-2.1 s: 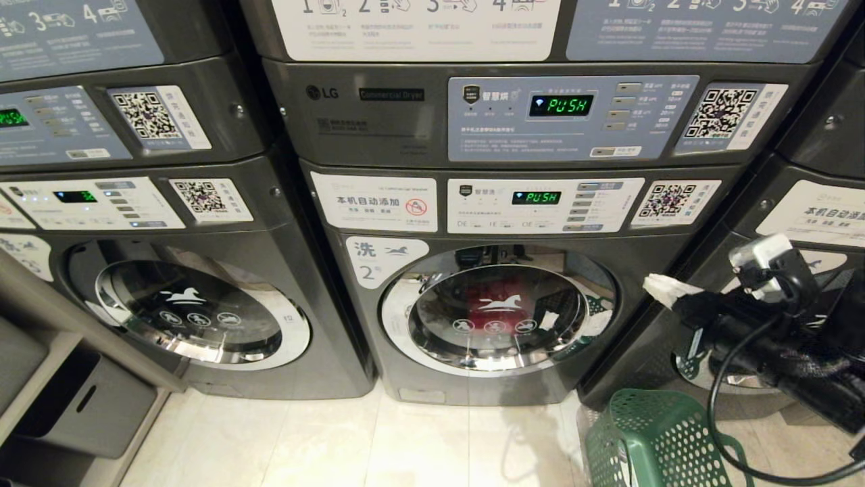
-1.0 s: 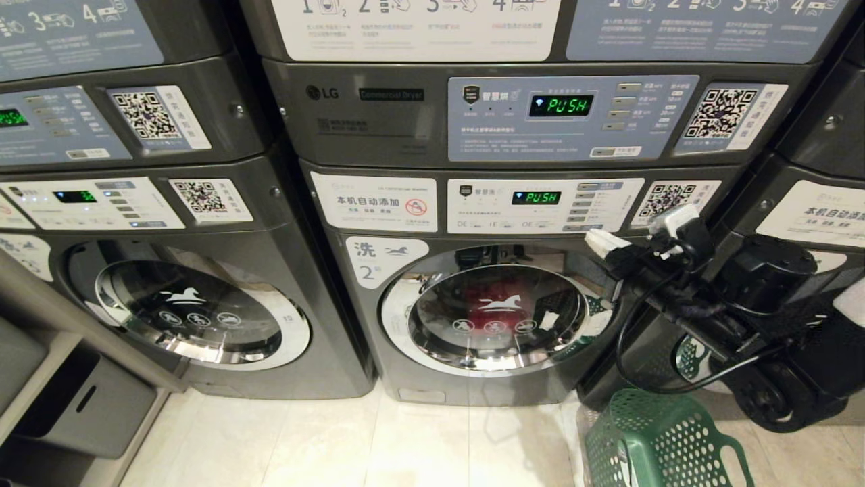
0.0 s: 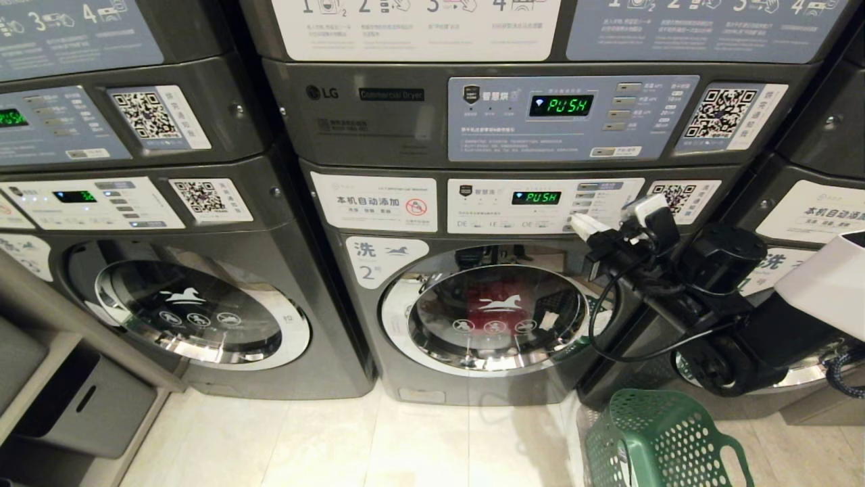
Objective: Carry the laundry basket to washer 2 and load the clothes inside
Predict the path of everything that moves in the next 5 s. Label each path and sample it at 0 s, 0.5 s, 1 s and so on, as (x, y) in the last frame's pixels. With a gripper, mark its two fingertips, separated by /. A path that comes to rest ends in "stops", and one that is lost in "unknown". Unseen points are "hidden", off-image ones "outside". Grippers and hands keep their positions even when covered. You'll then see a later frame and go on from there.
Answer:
robot's right gripper: (577, 216)/(579, 215) (576, 212)/(578, 211) (584, 220)/(586, 219) (585, 214)/(587, 213) (582, 207)/(584, 206) (582, 203)/(584, 202) (585, 206)/(587, 205) (584, 234)/(586, 233) (575, 238)/(577, 237) stops

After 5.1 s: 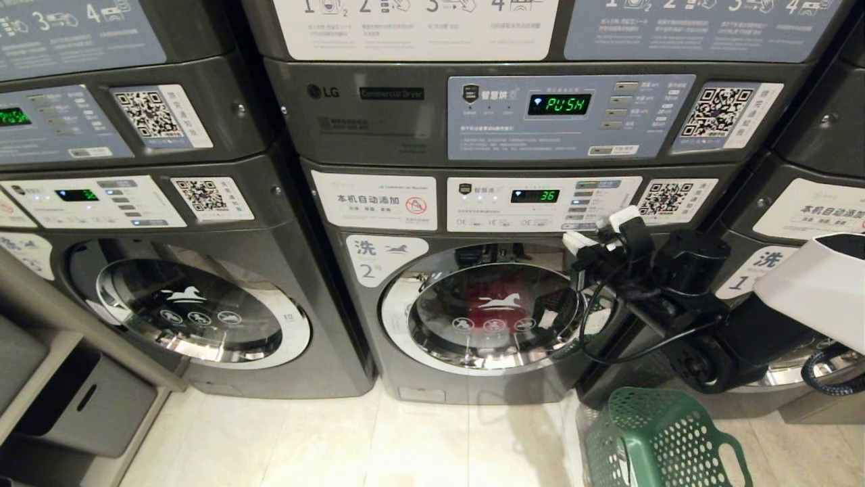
robot's right gripper: (571, 233)/(573, 232) (575, 229)/(577, 229) (577, 237)/(579, 236) (577, 231)/(579, 230) (576, 222)/(578, 221) (576, 221)/(578, 220) (576, 223)/(577, 222) (575, 225)/(577, 224) (599, 256)/(601, 255) (742, 331)/(745, 330) outside

